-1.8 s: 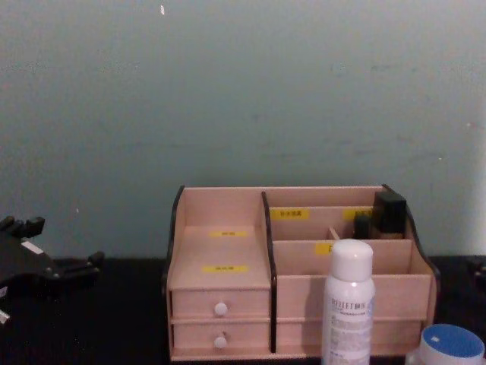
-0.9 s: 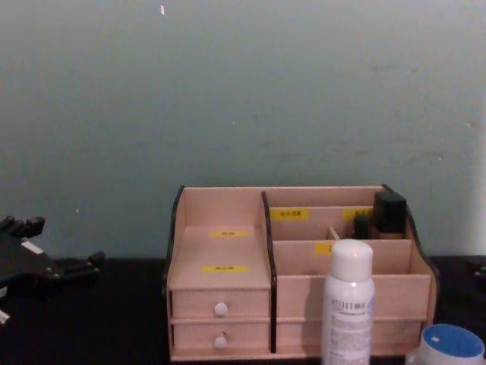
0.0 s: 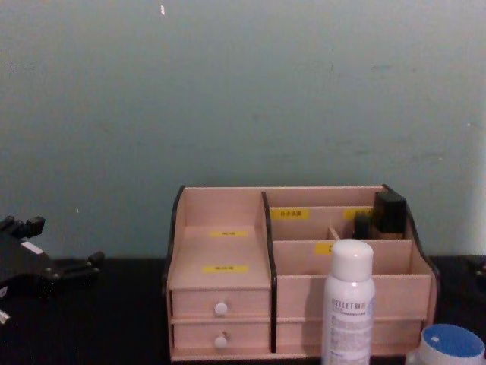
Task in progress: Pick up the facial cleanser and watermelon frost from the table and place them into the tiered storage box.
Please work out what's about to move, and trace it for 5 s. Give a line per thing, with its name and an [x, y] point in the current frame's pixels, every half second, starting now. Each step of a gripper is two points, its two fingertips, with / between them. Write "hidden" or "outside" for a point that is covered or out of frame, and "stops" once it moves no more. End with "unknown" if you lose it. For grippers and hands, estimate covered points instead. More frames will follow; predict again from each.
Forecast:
robot's right gripper: [475, 263]/outside [474, 272]/outside [428, 290]/[475, 244] [380, 313]/[423, 266] [354, 321]/[397, 280] [342, 322]/[385, 284] [329, 318]/[372, 282] [322, 318]/[366, 285] [317, 317]/[361, 286] [318, 320]/[362, 289] [317, 322]/[361, 291]

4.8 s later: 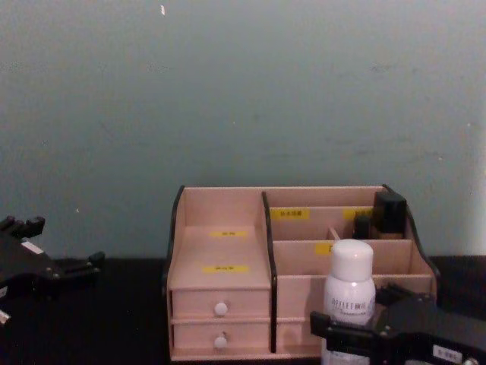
white spray bottle: [349, 319] [349, 319] [349, 319] [349, 318] [349, 318] [358, 299] [375, 222] [375, 159] [358, 147] [339, 146] [327, 149]
robot's right gripper: [317, 322]/[361, 290] [316, 322]/[361, 291] [317, 322]/[360, 291] [324, 315]/[351, 296] [324, 315]/[351, 296] [331, 300]/[358, 282] [354, 203]/[382, 192] [353, 142]/[382, 135] [334, 140]/[362, 132] [318, 139]/[345, 131] [305, 144]/[332, 136]

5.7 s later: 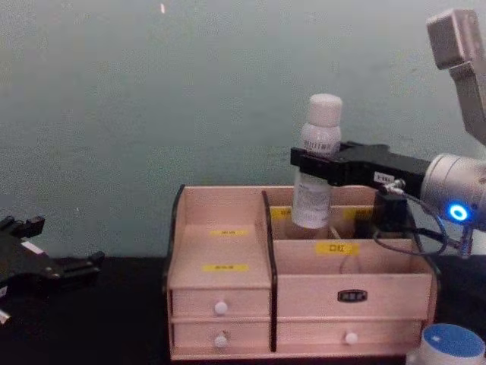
white spray bottle: [318, 161] [315, 170] [312, 181] [310, 192] [310, 201] [310, 207] [311, 210] [313, 216] stops
robot's right gripper: [297, 156]/[323, 148] [294, 165]/[320, 157] [292, 175]/[317, 166] [289, 188]/[315, 179] [290, 196]/[315, 187] [290, 202]/[316, 193] [291, 202]/[316, 193] [286, 203]/[321, 191] [283, 206]/[325, 191] [294, 187]/[338, 172] [344, 195]/[388, 175]

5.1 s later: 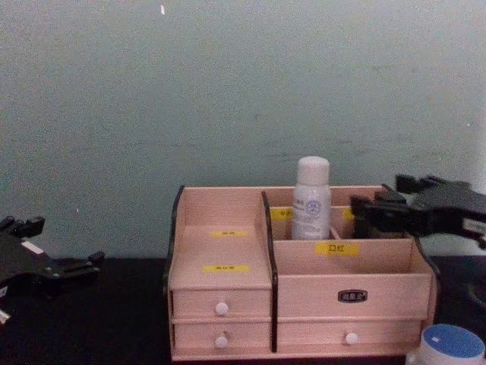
robot's right gripper: [357, 204]/[401, 183] [414, 262]/[457, 234] [441, 316]/[482, 286] [438, 343]/[480, 311] [439, 353]/[481, 322] [436, 346]/[478, 317] [438, 355]/[480, 327] [440, 361]/[481, 333] outside/[481, 338] stops

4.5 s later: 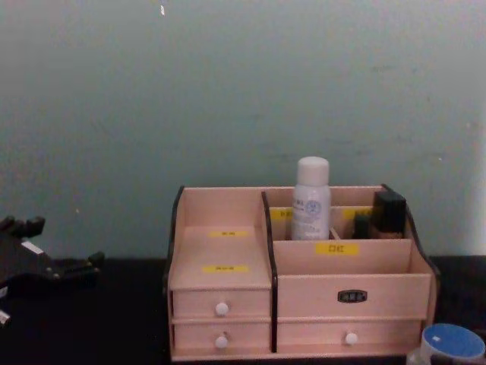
clear jar with blue lid: [446, 363] [446, 363] [446, 363] [446, 363] [439, 355] [423, 330] [387, 294] [342, 261] [300, 236] [268, 233] [247, 229]
robot's right gripper: outside/[480, 338] [439, 363]/[480, 338] [443, 360]/[473, 341] [443, 360]/[473, 341] [440, 355]/[468, 334] [425, 327]/[452, 306] [387, 286]/[413, 264] [340, 254]/[367, 233] [295, 225]/[323, 207] [260, 222]/[288, 203] [240, 222]/[267, 203]

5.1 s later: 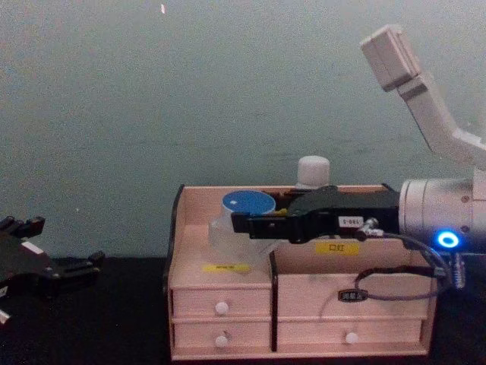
clear jar with blue lid: [244, 229] [236, 226] [230, 230] [228, 233] [226, 236] [224, 240] stops
robot's right gripper: [237, 221]/[265, 202] [229, 218]/[257, 200] [222, 223]/[250, 205] [214, 227]/[242, 211] [214, 231]/[242, 215] [215, 231]/[243, 217] [216, 231]/[244, 217] [216, 232]/[243, 217] [211, 235]/[250, 215] [211, 224]/[250, 202] [232, 201]/[267, 173]

